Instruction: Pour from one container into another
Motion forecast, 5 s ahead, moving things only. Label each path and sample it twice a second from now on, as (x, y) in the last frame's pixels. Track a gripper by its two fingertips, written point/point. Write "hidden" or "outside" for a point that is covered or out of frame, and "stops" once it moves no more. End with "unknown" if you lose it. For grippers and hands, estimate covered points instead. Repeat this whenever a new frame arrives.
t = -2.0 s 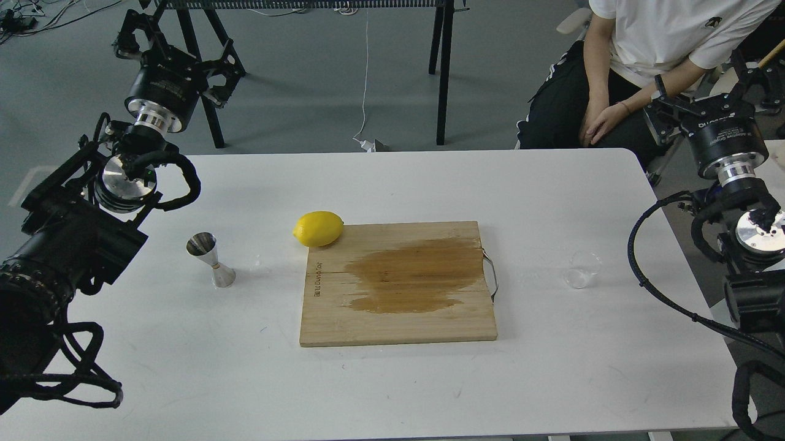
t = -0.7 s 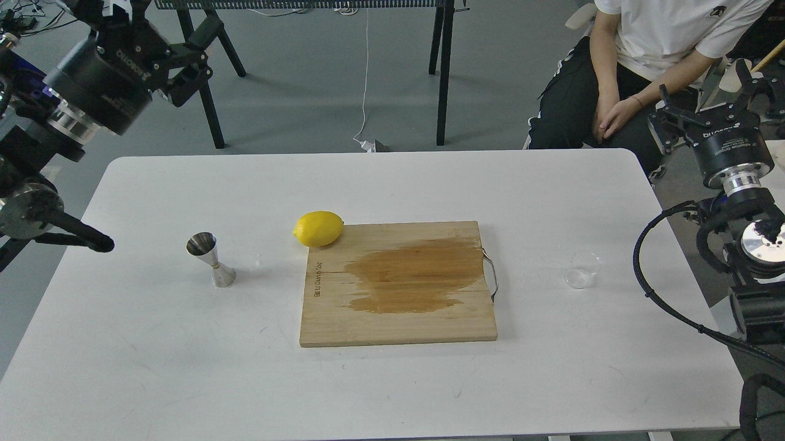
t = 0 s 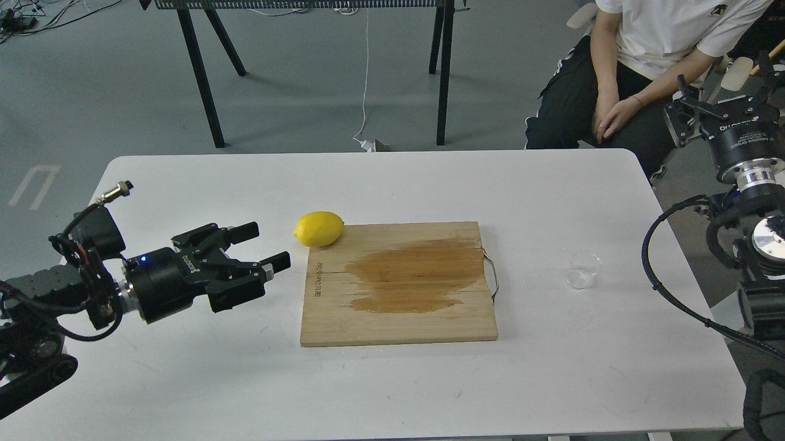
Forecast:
steel double-ended jigger: hidden (211, 260) (211, 260) (211, 260) (211, 260) (211, 252) (246, 153) (384, 174) (400, 236) (406, 249) (407, 254)
robot's left gripper: (288, 263)/(259, 234) (238, 302)/(204, 271) (228, 296)/(192, 279) (234, 275)/(203, 264) (226, 262)/(209, 256) (221, 257)/(218, 256) (255, 163)/(252, 161) (395, 184)/(393, 182) (405, 246)/(403, 244) (407, 258)/(405, 255) (415, 266)/(405, 256)
robot's right gripper: (762, 54)/(687, 75) (775, 67)/(699, 87) (761, 77)/(688, 99) (760, 79)/(688, 101) (760, 81)/(688, 103) (760, 78)/(688, 101) (773, 83)/(699, 106) outside/(761, 136) outside/(774, 151) stops

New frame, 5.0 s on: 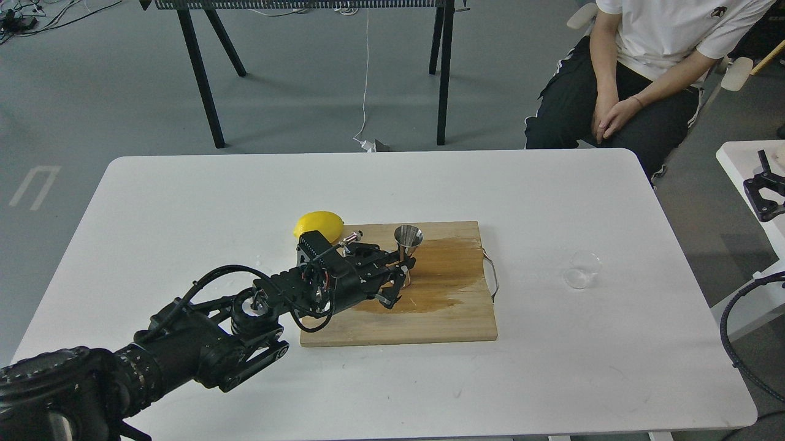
robot's left gripper: (415, 266)/(405, 256) (419, 271)/(402, 252) (414, 280)/(392, 254) (367, 282)/(344, 252) (307, 214)/(275, 196) (160, 44)/(190, 91) (94, 64)/(153, 105) (100, 65)/(161, 103) (95, 75)/(156, 108) stops
robot's right gripper: outside/(769, 150) outside/(769, 151) outside/(769, 150) outside/(770, 151) outside/(747, 175) (776, 242)/(707, 256) (675, 274)/(620, 285) (657, 276)/(604, 280) (627, 272)/(577, 280) (605, 271)/(560, 278) (595, 264)/(565, 268)

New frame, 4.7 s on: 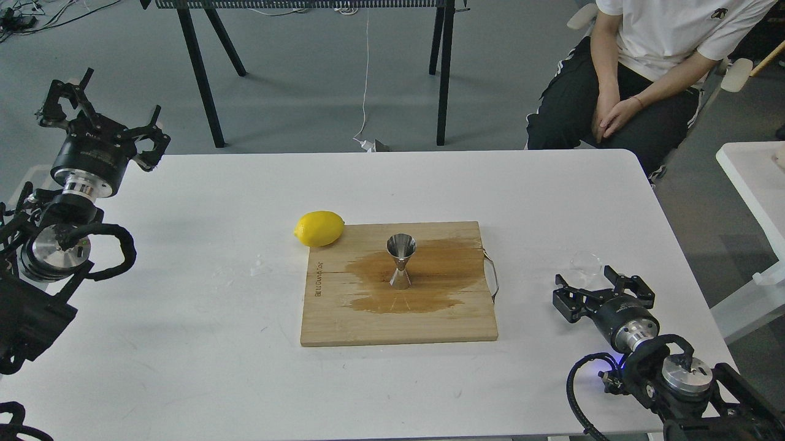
small clear glass cup: (581, 269) (581, 269) (578, 267) (567, 237) (526, 195) (472, 197) (434, 207) (420, 213) (415, 211) stops
robot's left gripper: (93, 73)/(154, 107) (91, 69)/(153, 104) (87, 68)/(150, 102) (81, 66)/(144, 101) (77, 66)/(141, 101) (72, 66)/(135, 101) (69, 69)/(132, 104) stops
robot's right gripper: (605, 269)/(563, 275) (590, 262)/(565, 266) (584, 263)/(567, 266) (569, 237)/(559, 239) (525, 184)/(516, 190) (455, 188)/(448, 197) (433, 193)/(428, 202) (417, 197)/(414, 207) (418, 190)/(416, 200) (415, 195)/(414, 204) (414, 201)/(415, 209)

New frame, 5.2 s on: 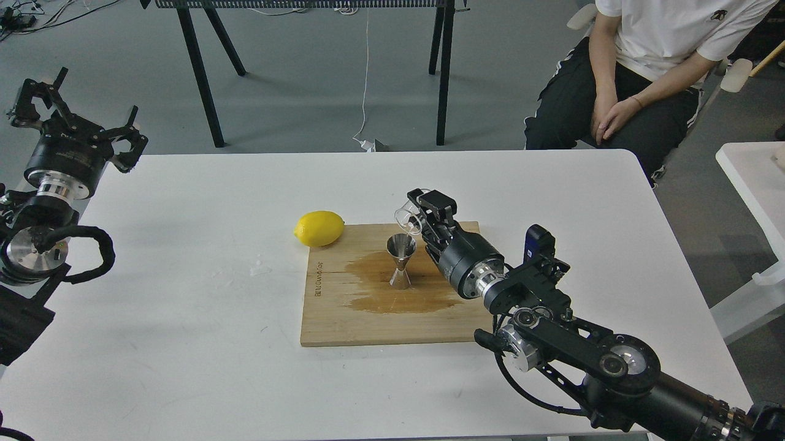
small clear glass cup: (413, 217) (410, 216) (406, 215) (407, 216) (413, 215) (435, 213) (497, 227) (559, 242) (576, 258) (579, 267) (578, 268)
robot's right gripper: (413, 198)/(414, 207) (408, 199)/(410, 206) (401, 203)/(404, 210) (401, 209)/(406, 214) (404, 206)/(409, 211) (423, 193)/(426, 201) (489, 186)/(483, 195) (558, 234)/(550, 239) (576, 249)/(567, 252) (576, 264)/(566, 266) (577, 268)/(567, 269)

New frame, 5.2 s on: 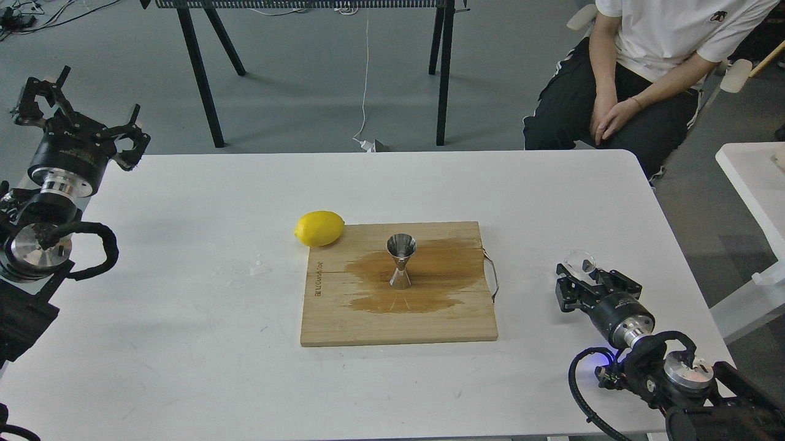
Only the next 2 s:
robot's right gripper: (579, 267)/(566, 269) (583, 263)/(557, 266) (596, 265)/(555, 270) (618, 220)/(571, 228) (669, 62)/(606, 95)

